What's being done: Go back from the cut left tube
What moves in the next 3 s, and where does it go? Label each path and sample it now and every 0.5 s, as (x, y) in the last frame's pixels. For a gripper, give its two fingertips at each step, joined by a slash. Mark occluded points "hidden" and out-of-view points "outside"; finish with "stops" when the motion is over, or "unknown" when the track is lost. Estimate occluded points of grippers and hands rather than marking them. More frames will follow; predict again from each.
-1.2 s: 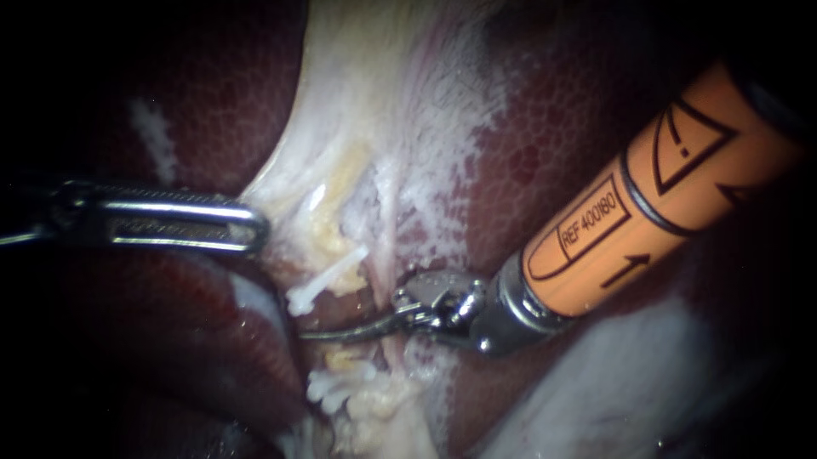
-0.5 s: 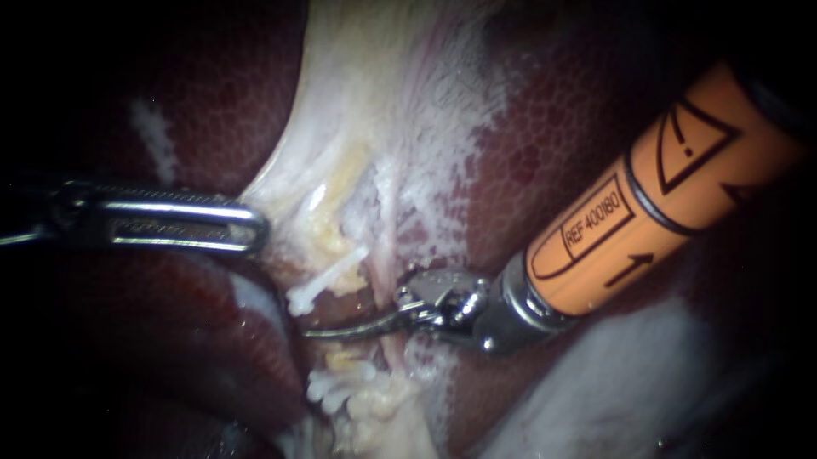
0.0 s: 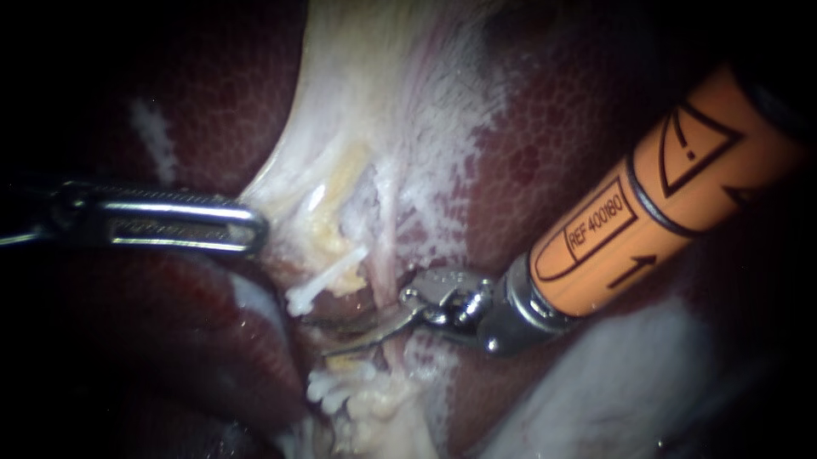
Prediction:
right gripper: (305, 323)/(319, 357) (333, 322)/(360, 361) (365, 313)/(402, 360) (415, 270)/(443, 336) (465, 227)/(485, 312) (486, 216)/(506, 303) (493, 212)/(512, 299)

